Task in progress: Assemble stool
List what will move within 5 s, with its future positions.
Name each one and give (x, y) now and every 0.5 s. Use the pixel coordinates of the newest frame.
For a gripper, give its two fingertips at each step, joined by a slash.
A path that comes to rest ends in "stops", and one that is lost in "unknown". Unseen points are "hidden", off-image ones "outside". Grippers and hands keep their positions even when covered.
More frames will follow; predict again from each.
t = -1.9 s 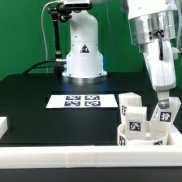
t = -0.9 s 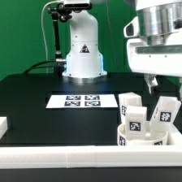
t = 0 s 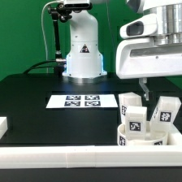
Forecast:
white stool leg: (164, 117) (164, 117) (164, 117) (164, 117) (164, 117) (163, 117) (162, 118) (162, 118) (160, 120) stops
white stool leg: (136, 125) (136, 125) (136, 125) (136, 125) (136, 125) (133, 124) (130, 124) (128, 123) (128, 123) (129, 123) (134, 126)
white stool leg: (131, 110) (131, 110) (131, 110) (131, 110) (131, 110) (132, 110) (134, 111) (135, 111) (136, 111) (138, 111) (136, 111)
gripper: (154, 99)/outside (155, 101)/outside (159, 102)/(180, 97) (162, 104)/(169, 100) (164, 109)/(164, 103) (163, 107)/(164, 104) (155, 106)/(166, 104) (153, 106)/(168, 105) (150, 107)/(169, 107) (152, 107)/(170, 108) (155, 107)/(172, 109)

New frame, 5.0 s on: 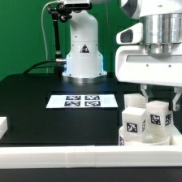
gripper: (155, 107)/(172, 109) (158, 106)/(169, 110) (162, 106)/(168, 110) (160, 103)/(172, 110) (155, 99)/(178, 103) (151, 99)/outside (150, 98)/outside (147, 99)/outside (154, 99)/(180, 96) (155, 101)/(174, 96) (168, 103)/(169, 98)

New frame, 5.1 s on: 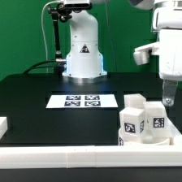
white stool leg: (157, 121) (157, 122) (158, 122) (156, 122) (155, 122) (155, 123) (156, 123) (157, 123) (158, 123) (161, 124) (164, 125)
white stool leg: (133, 126) (131, 126) (130, 125) (127, 124) (124, 123) (123, 121) (123, 121) (124, 122) (124, 122) (125, 122) (126, 122)
white stool leg: (136, 112) (138, 112) (140, 113) (141, 113) (143, 113) (145, 113) (145, 113) (144, 113) (144, 113) (146, 113) (147, 114)
gripper: (168, 104)/(167, 99) (164, 112)/(158, 105) (162, 113)/(157, 107) (159, 111)/(160, 108) (152, 112)/(161, 109) (150, 110)/(164, 110) (148, 110)/(167, 111) (148, 110)/(167, 112) (151, 109)/(168, 113) (154, 110)/(167, 114) (161, 111)/(168, 115)

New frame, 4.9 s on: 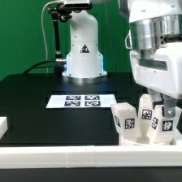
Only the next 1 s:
white stool leg: (126, 122) (127, 123) (130, 120)
gripper: (160, 111)/(168, 115) (164, 111)/(167, 115) (171, 111)/(169, 116)

